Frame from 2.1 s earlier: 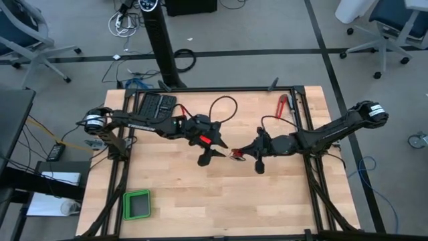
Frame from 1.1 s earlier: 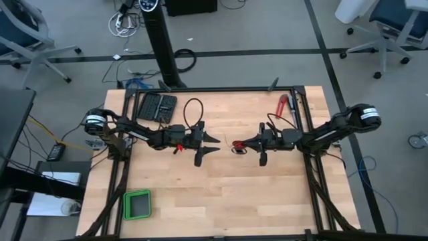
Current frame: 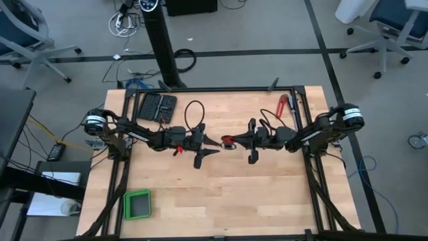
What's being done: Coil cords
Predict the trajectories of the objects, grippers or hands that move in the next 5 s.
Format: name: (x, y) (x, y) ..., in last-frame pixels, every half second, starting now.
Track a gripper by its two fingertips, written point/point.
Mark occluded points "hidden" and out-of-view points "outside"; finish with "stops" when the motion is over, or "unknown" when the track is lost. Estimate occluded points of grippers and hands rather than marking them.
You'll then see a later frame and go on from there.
spool of red wire: (228, 143) (225, 142) (227, 143) (233, 145) (233, 143) (232, 142) (228, 140) (229, 137) (231, 133) (230, 126) (230, 128)
robot's left gripper: (220, 146)/(220, 152) (220, 144)/(220, 150) (220, 147)/(220, 153) (219, 142)/(219, 148) (224, 145)/(223, 152) (225, 143)/(225, 149) (225, 142)/(225, 143) (225, 141)/(225, 141) (226, 137)/(226, 137) (226, 131)/(226, 131) (226, 132)/(226, 132)
robot's right gripper: (232, 138)/(232, 138) (227, 139)/(227, 139) (229, 138)/(229, 138) (237, 142)/(237, 142) (237, 138)/(237, 138) (236, 138)/(236, 138) (232, 137)/(232, 137) (237, 139)/(237, 136) (238, 137)/(238, 134) (224, 138)/(224, 134) (221, 134)/(222, 131)

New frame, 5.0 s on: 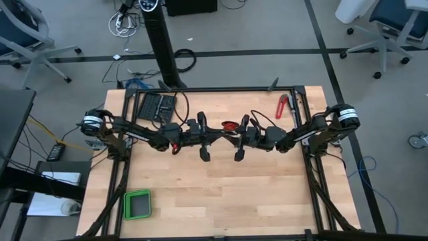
spool of red wire: (230, 128) (230, 127) (229, 130) (229, 134) (228, 128) (227, 123) (226, 124) (228, 127) (227, 132) (226, 139) (225, 145)
robot's left gripper: (226, 132)/(226, 132) (226, 132)/(226, 132) (225, 134)/(225, 134) (224, 141)/(224, 141) (225, 133)/(225, 133) (223, 129)/(223, 129) (223, 129)/(223, 130) (223, 130)/(223, 131) (225, 139)/(225, 139) (220, 145)/(220, 145) (221, 146)/(221, 146)
robot's right gripper: (221, 134)/(222, 131) (221, 134)/(221, 134) (229, 134)/(229, 134) (232, 142)/(232, 142) (225, 140)/(226, 138) (217, 131)/(218, 127) (214, 130)/(215, 126) (215, 129)/(215, 129) (228, 139)/(228, 139) stops

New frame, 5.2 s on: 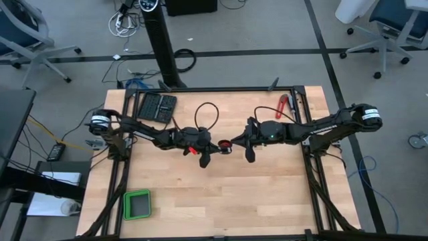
spool of red wire: (225, 147) (228, 149) (229, 148) (230, 147) (230, 147) (231, 147) (232, 146) (234, 145) (235, 143) (235, 140) (235, 137)
robot's left gripper: (221, 150)/(221, 150) (223, 153)/(223, 153) (226, 150)/(226, 150) (226, 149)/(226, 149) (226, 149)/(226, 149) (227, 149)/(227, 149) (227, 147)/(227, 148) (229, 147)/(229, 152) (229, 146)/(229, 151) (232, 142)/(232, 147) (234, 141)/(234, 144)
robot's right gripper: (231, 141)/(231, 141) (232, 148)/(232, 146) (232, 149)/(232, 147) (234, 151)/(234, 148) (233, 147)/(233, 144) (234, 149)/(234, 147) (234, 146)/(234, 146) (236, 148)/(236, 148) (239, 145)/(239, 145) (239, 143)/(239, 143) (240, 141)/(240, 141)

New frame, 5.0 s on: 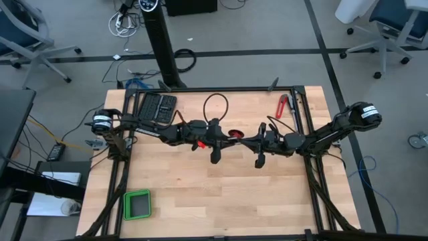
spool of red wire: (235, 137) (235, 137) (232, 142) (231, 145) (231, 145) (234, 144) (237, 143) (240, 143) (241, 144) stops
robot's left gripper: (234, 141)/(234, 144) (234, 143)/(234, 143) (231, 148)/(231, 148) (229, 152)/(229, 152) (229, 150)/(229, 150) (229, 146)/(229, 150) (229, 138)/(229, 146) (229, 136)/(228, 144) (231, 129)/(228, 136) (233, 128)/(231, 134) (234, 132)/(233, 134)

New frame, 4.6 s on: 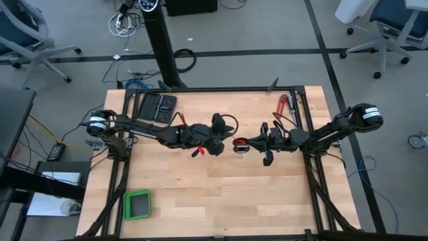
robot's left gripper: (233, 128)/(231, 133) (234, 132)/(233, 134) (235, 134)/(235, 134) (230, 132)/(230, 132) (231, 138)/(231, 138) (236, 142)/(236, 142) (238, 144)/(238, 144) (240, 142)/(240, 143) (237, 146)/(236, 150) (231, 148)/(230, 152) (227, 143)/(226, 147)

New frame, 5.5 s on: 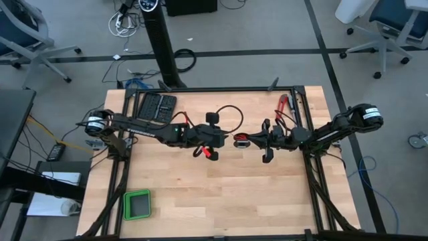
robot's left gripper: (228, 132)/(228, 135) (232, 133)/(232, 136) (234, 134)/(234, 134) (232, 142)/(232, 142) (234, 142)/(234, 142) (233, 142)/(233, 142) (236, 147)/(236, 147) (237, 146)/(237, 147) (234, 153)/(233, 157) (229, 151)/(228, 156) (228, 146)/(228, 150)

